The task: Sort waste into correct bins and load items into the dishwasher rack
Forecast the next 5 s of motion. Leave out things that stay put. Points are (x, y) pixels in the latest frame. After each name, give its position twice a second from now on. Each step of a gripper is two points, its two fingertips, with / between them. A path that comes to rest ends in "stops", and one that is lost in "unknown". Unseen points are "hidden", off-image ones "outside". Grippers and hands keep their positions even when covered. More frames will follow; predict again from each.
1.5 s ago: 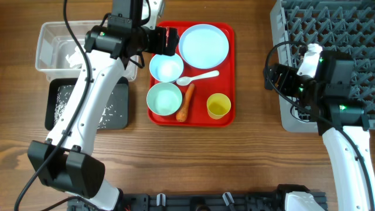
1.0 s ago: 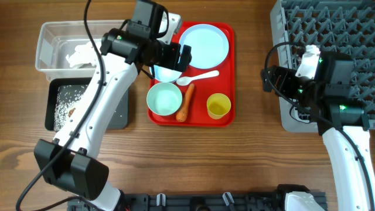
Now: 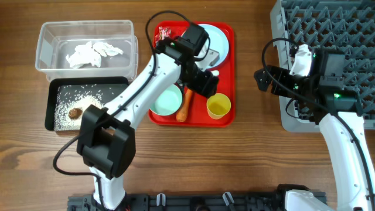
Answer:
yellow cup: (219, 106) (219, 106) (220, 107) (217, 104) (211, 73) (211, 49) (221, 56) (227, 60) (227, 60) (234, 57) (251, 49)
robot's left gripper: (195, 82)/(214, 93) (202, 97)/(216, 107) (207, 101)/(214, 105) (210, 103)/(210, 103) (197, 60)/(197, 60) (200, 47)/(200, 47) (214, 54)/(214, 54) (219, 56)/(219, 56) (219, 55)/(219, 56) (218, 53)/(219, 55) (203, 49)/(206, 50)
robot's right gripper: (255, 74)/(280, 81) (256, 74)/(280, 81) (256, 75)/(281, 82) (257, 75)/(282, 82) (252, 63)/(272, 66) (238, 65)/(243, 51) (229, 69)/(230, 51) (225, 69)/(225, 54) (225, 68)/(225, 56) (229, 66)/(230, 54) (248, 57)/(249, 48)

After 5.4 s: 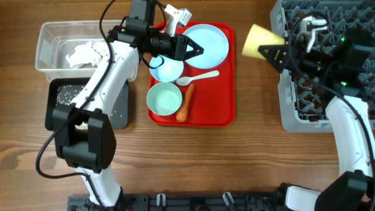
yellow cup: (262, 43) (284, 45) (315, 57) (342, 93) (338, 102) (334, 105) (329, 108) (326, 110) stops
robot's left gripper: (198, 49)/(202, 51) (199, 52)/(204, 54) (194, 53)/(201, 55) (185, 52)/(192, 54) (185, 52)/(192, 54) (185, 52)/(192, 54) (185, 53)/(192, 55) (181, 52)/(195, 56) (176, 53)/(200, 60) (169, 55)/(194, 60) (167, 45)/(194, 49)
robot's right gripper: (259, 48)/(264, 42) (277, 49)/(290, 56) (313, 61)/(333, 72) (341, 86)/(361, 101) (336, 92)/(355, 106) (329, 95)/(347, 109) (323, 94)/(349, 113) (331, 75)/(357, 95) (294, 35)/(327, 45) (268, 32)/(298, 40) (262, 32)/(289, 40)

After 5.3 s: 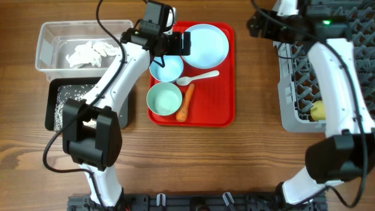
light blue plate: (203, 46) (203, 46) (203, 46) (206, 48) (217, 45) (261, 21) (306, 3) (354, 9) (371, 16) (365, 23) (362, 27)
robot's right gripper: (245, 24)/(269, 29) (221, 40)/(237, 44) (223, 49)/(231, 51) (226, 52)/(226, 52) (237, 46)/(237, 46) (279, 6)/(280, 6) outside outside outside outside outside

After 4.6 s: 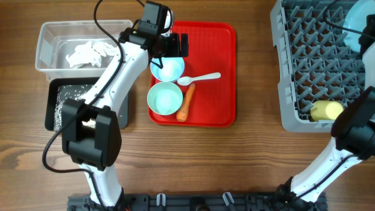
robot's left gripper: (161, 47)/(187, 46) (161, 47)/(187, 46) (161, 47)/(187, 46) (161, 47)/(187, 46) (163, 49)/(189, 48) (117, 30)/(149, 25) (101, 41)/(133, 31) (103, 43)/(134, 33) stops
robot's right gripper: outside outside outside (266, 18)/(291, 24) (231, 31)/(257, 35) (224, 25)/(249, 31) (180, 52)/(202, 55) (186, 52)/(200, 55) (184, 59)/(191, 60) (177, 65)/(184, 66) (179, 67)/(182, 67)

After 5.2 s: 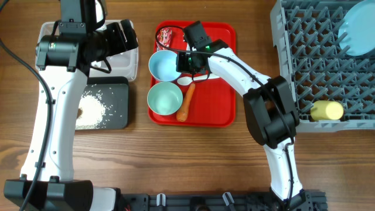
light blue bowl: (165, 66) (177, 52) (220, 22) hidden hidden (334, 9) (331, 9) (328, 9) (325, 9) (322, 10) (320, 10)
robot's right gripper: (180, 67)/(180, 67) (188, 63)/(188, 63) (239, 14)/(239, 14) outside outside outside (339, 5)/(339, 5) outside outside (332, 1)/(332, 1) (329, 3)/(329, 3)

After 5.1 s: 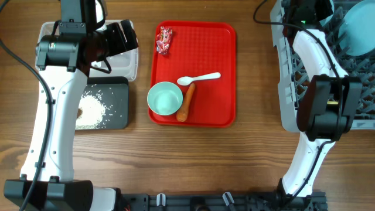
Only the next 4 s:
light blue bowl: (320, 11) (316, 9) (315, 11) (307, 14) (303, 18) (298, 24) stops
robot's right gripper: (329, 3)/(329, 3) outside (325, 2)/(325, 1) (313, 9)/outside (298, 5)/outside (288, 0)/outside (257, 4)/outside (192, 50)/(219, 45) (171, 78)/(191, 81)

